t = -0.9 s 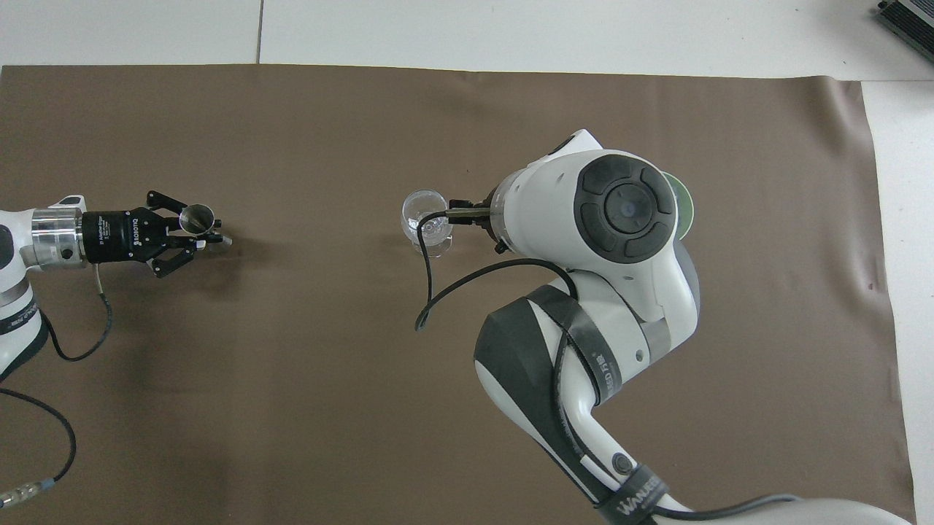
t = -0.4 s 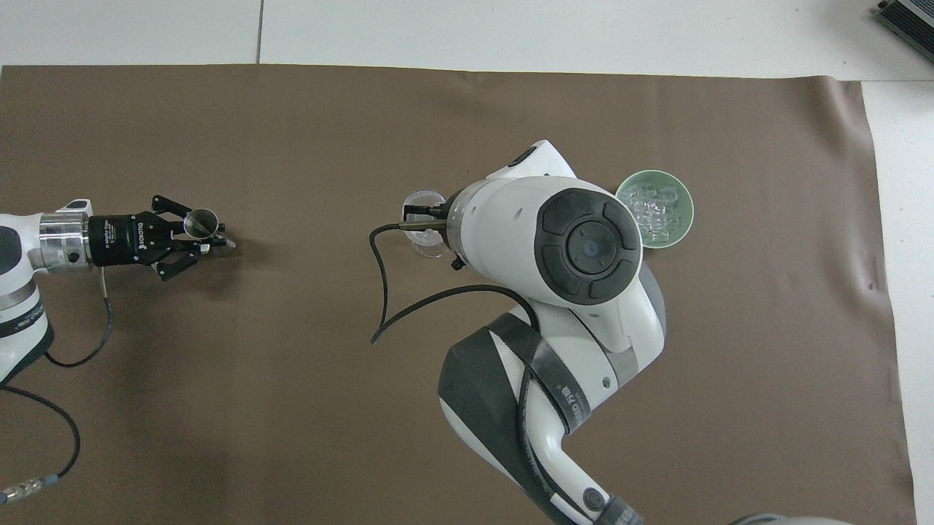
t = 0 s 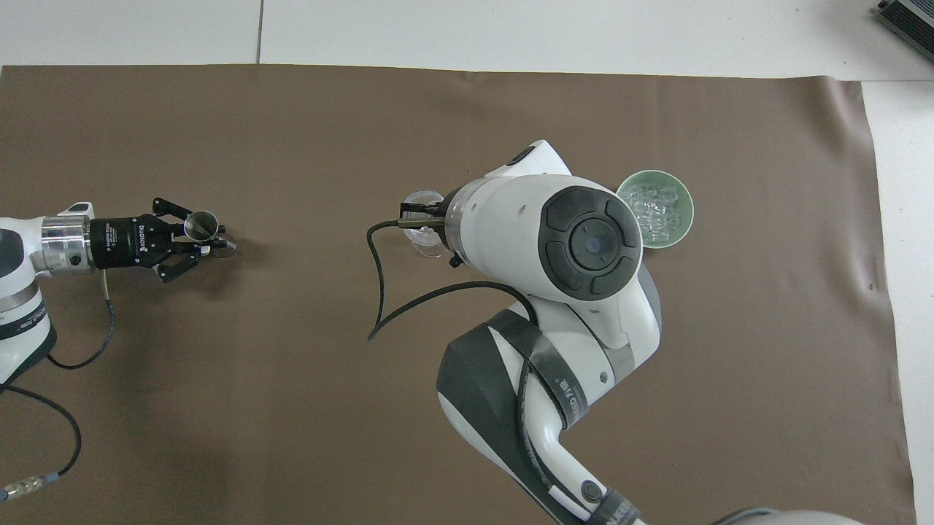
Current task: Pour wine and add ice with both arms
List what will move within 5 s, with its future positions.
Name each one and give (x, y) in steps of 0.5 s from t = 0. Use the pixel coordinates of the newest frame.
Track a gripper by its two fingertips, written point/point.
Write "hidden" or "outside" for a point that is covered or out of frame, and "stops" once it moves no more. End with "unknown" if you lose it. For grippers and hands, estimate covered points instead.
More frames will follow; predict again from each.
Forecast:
robot's left gripper: (223, 230)/(224, 241) (223, 230)/(224, 242) (223, 228)/(224, 246) (221, 224)/(224, 250) (208, 213)/(213, 264) (180, 219)/(182, 271) (142, 202)/(138, 256) (102, 174)/(90, 232) (76, 145)/(51, 203) (64, 148)/(15, 196) (82, 181)/(7, 207)
robot's right gripper: (446, 216)/(429, 214) (439, 215)/(422, 213) (435, 213)/(419, 212) (434, 212)/(418, 211) (434, 211)/(417, 210) (435, 210)/(415, 208) (435, 210)/(415, 208) (445, 208)/(423, 206) (531, 190)/(505, 191) (608, 204)/(570, 208) (748, 204)/(678, 216)

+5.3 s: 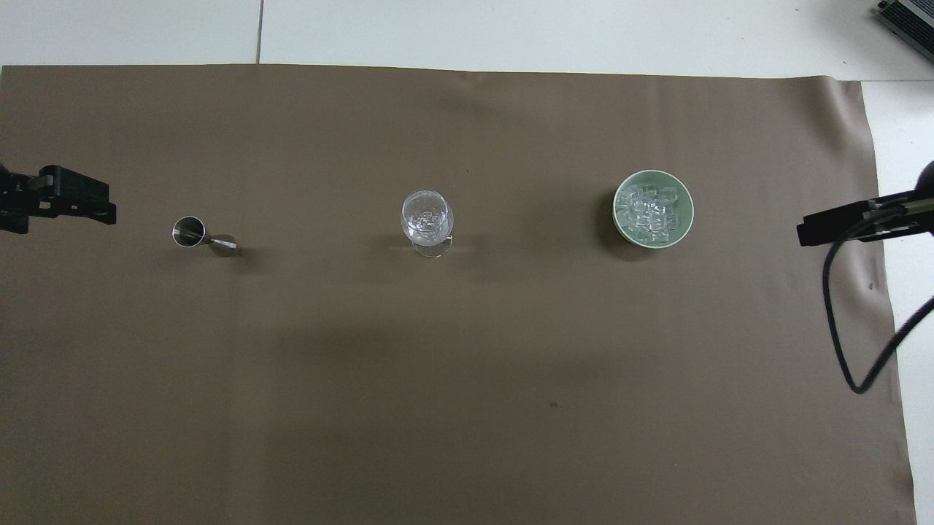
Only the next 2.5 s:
robot's left gripper: (103, 212)/(20, 221) (91, 228)/(9, 222) (83, 224)/(1, 216) (100, 224)/(18, 215) stops
robot's right gripper: (881, 221)/(797, 233) outside/(928, 271) outside/(916, 271) outside/(888, 271) outside/(883, 277) outside/(882, 277)

